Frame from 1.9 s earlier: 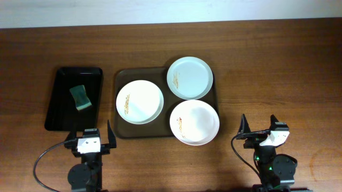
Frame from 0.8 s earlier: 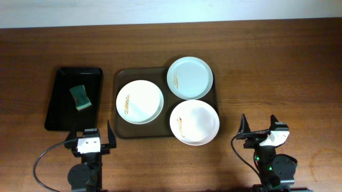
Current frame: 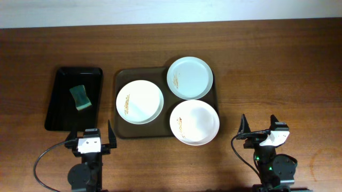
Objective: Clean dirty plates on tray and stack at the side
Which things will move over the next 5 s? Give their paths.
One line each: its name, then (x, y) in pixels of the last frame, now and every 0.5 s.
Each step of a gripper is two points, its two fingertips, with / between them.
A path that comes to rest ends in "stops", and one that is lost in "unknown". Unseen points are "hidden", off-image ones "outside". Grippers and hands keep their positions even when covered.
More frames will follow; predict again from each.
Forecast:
green and yellow sponge: (81, 98) (81, 98) (81, 98) (81, 98) (81, 98) (81, 98) (81, 98) (94, 90) (107, 82) (127, 100) (133, 88)
robot's left gripper: (77, 123)/(108, 121) (80, 113)/(112, 114) (74, 55)/(105, 57) (79, 56)/(108, 56) (68, 71)/(89, 65) (73, 78)/(92, 72) (74, 97)/(85, 94) (80, 99)/(85, 97) (101, 77)/(101, 77) (129, 99)/(129, 99) (133, 97)/(133, 97)
robot's right gripper: (244, 115)/(271, 115) (240, 115)/(268, 111) (246, 81)/(277, 80) (195, 65)/(219, 66) (158, 92)/(169, 93) (159, 102)/(160, 102) (159, 102)/(160, 102) (159, 102)/(160, 102) (161, 100)/(161, 100) stops

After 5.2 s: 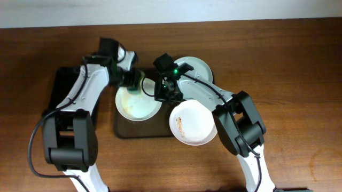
green and yellow sponge: (136, 83) (132, 87) (129, 91) (125, 95) (125, 77) (112, 55) (124, 62) (123, 62) (125, 61) (127, 60) (128, 59)
cream white plate: (138, 99) (138, 96) (138, 94) (138, 92) (137, 97) (162, 92) (157, 72) (156, 88) (196, 93) (246, 94) (260, 94)
robot's left gripper: (136, 81)/(136, 81) (139, 102)/(139, 102) (125, 94)/(125, 94) (124, 93)/(124, 93) (126, 80)/(126, 80) (112, 52)/(112, 52) (124, 60)/(124, 60) (123, 59)/(123, 59) (123, 59)/(123, 59) (127, 58)/(127, 58) (129, 57)/(129, 57)
robot's right gripper: (161, 100)/(161, 100) (161, 100)/(161, 100) (160, 99)/(160, 99) (152, 95)/(159, 96) (159, 98)/(159, 98) (184, 88)/(184, 88) (173, 77)/(173, 77) (168, 95)/(168, 95) (216, 75)/(217, 76) (282, 103)/(282, 103) (228, 89)/(243, 95)

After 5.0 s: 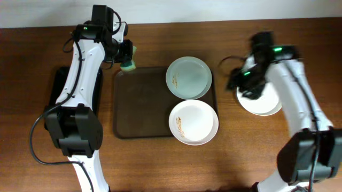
green and yellow sponge: (128, 59) (129, 59) (128, 63) (126, 68) (127, 67) (130, 97) (135, 97) (133, 100) (136, 101) (136, 100) (135, 97)
pale pink plate: (193, 122) (193, 123) (173, 119) (145, 111) (144, 108) (145, 103) (145, 101) (143, 103) (144, 102) stops
robot's left gripper: (129, 57)/(129, 57) (130, 57)/(130, 57) (129, 57)/(129, 57) (127, 66)/(127, 66) (128, 63)/(128, 63) (134, 103)/(134, 103) (138, 96)/(138, 96) (134, 105)/(134, 105) (133, 104)/(133, 104) (135, 100)/(135, 100) (134, 93)/(134, 93)
robot's right gripper: (228, 89)/(243, 95) (212, 125)/(219, 127) (187, 104)/(187, 104) (167, 104)/(175, 105) (166, 111)/(166, 111) (167, 108)/(167, 108) (168, 106)/(168, 106) stops

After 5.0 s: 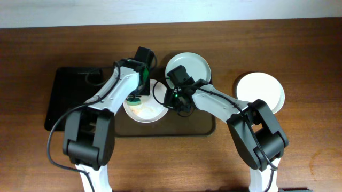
green and yellow sponge: (135, 97) (131, 96) (119, 75) (125, 77) (128, 80) (128, 80) (128, 80) (128, 80) (128, 80) (130, 81) (133, 83)
pale pink plate: (146, 101) (146, 101) (148, 100) (165, 90) (186, 77) (199, 92) (260, 92) stops
pale blue plate: (188, 74) (188, 74) (189, 74) (189, 74) (189, 74) (189, 74) (187, 76) (178, 89) (169, 103) (162, 109) (157, 103)
robot's left gripper: (135, 93)/(135, 93) (137, 95)/(137, 95) (117, 68)/(117, 68) (125, 77)/(125, 77) (127, 78)/(127, 78) stops
robot's right gripper: (169, 106)/(169, 106) (169, 105)/(169, 105) (166, 104)/(171, 106) (192, 91)/(192, 91) (201, 80)/(201, 80) (228, 83)/(228, 83) (276, 99)/(286, 107) (202, 86)/(208, 88) (179, 100)/(191, 101) (177, 97)/(181, 95) (170, 91)/(179, 93)

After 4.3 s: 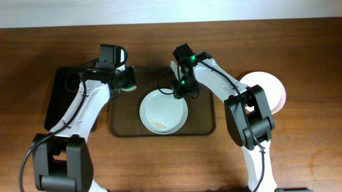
green and yellow sponge: (128, 80) (132, 82) (136, 84) (143, 88) (141, 90) (145, 85) (141, 69) (126, 63) (122, 62) stops
pale blue plate: (164, 111) (158, 105) (153, 99) (150, 95) (149, 97) (149, 98) (149, 98) (171, 97) (182, 82) (182, 78) (205, 73)
robot's left gripper: (128, 78)/(128, 78) (128, 78)/(128, 78) (130, 80)/(130, 80) (148, 87)/(148, 87) (141, 97)/(141, 97) (148, 91)/(148, 91) (138, 86)/(138, 86) (122, 60)/(122, 60) stops
robot's right gripper: (175, 97)/(184, 94) (177, 97)/(180, 98) (173, 96)/(173, 96) (172, 100)/(172, 100) (172, 101)/(172, 101) (171, 101)/(172, 101) (171, 100)/(171, 100) (194, 104)/(194, 104) (198, 78)/(198, 78) (198, 76)/(198, 76) (193, 84)/(193, 84)

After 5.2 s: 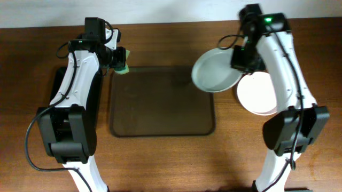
green and yellow sponge: (122, 62) (109, 71) (98, 80) (92, 86) (86, 92) (83, 94) stops
pale blue plate: (217, 70) (242, 83) (261, 93) stops
robot's left gripper: (122, 60)/(122, 60) (122, 61)/(122, 61) (85, 81)/(85, 81) (68, 94)/(91, 84) (59, 65)/(83, 53) (59, 65)/(83, 53) (59, 65)/(84, 53) (59, 65)/(84, 53) (59, 65)/(84, 53) (59, 65)/(84, 53) (45, 59)/(77, 45)
robot's right gripper: (241, 71)/(241, 71) (278, 101)/(288, 106) (220, 77)/(245, 85) (218, 79)/(243, 86) (245, 64)/(278, 70) (246, 65)/(281, 70) (253, 91)/(290, 83) (244, 111)/(276, 105) (235, 118)/(263, 113) stops

